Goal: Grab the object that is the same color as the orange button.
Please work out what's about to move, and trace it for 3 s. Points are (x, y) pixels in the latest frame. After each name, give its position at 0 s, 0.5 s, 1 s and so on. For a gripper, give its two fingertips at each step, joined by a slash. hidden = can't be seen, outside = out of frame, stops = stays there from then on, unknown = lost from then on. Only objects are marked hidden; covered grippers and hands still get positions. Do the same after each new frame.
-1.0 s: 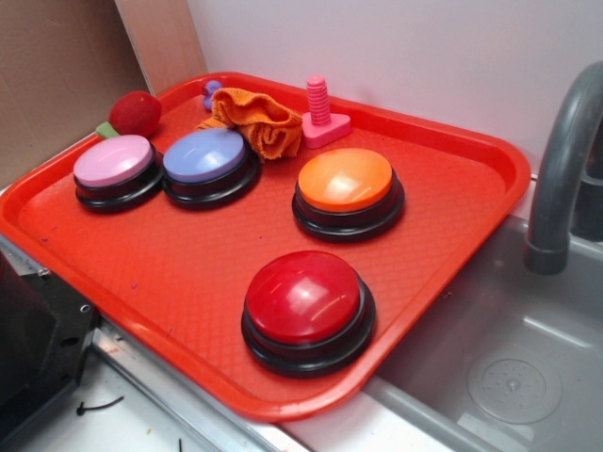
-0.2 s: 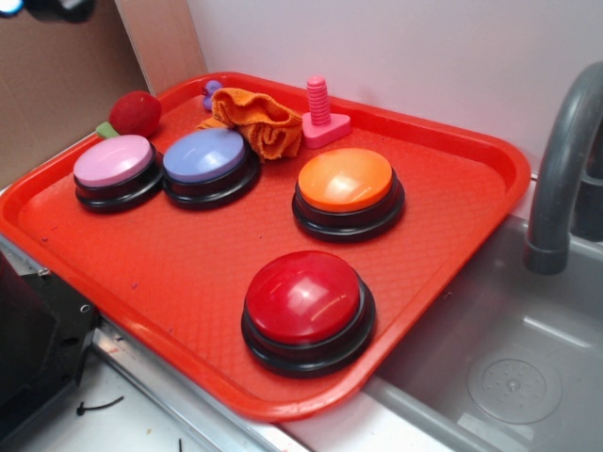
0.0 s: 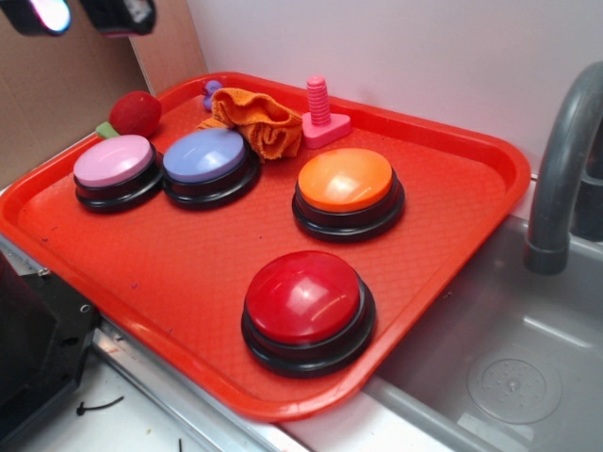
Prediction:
orange cloth: (257, 121) (257, 121) (257, 121) (260, 125) (261, 127) (252, 106) (243, 86)
robot's right gripper: (64, 33)/(133, 31) (148, 60)/(220, 54) (200, 96)/(266, 94) (230, 118)/(292, 120) (243, 129)/(284, 130) (244, 129)/(267, 130) (232, 79)/(254, 79)

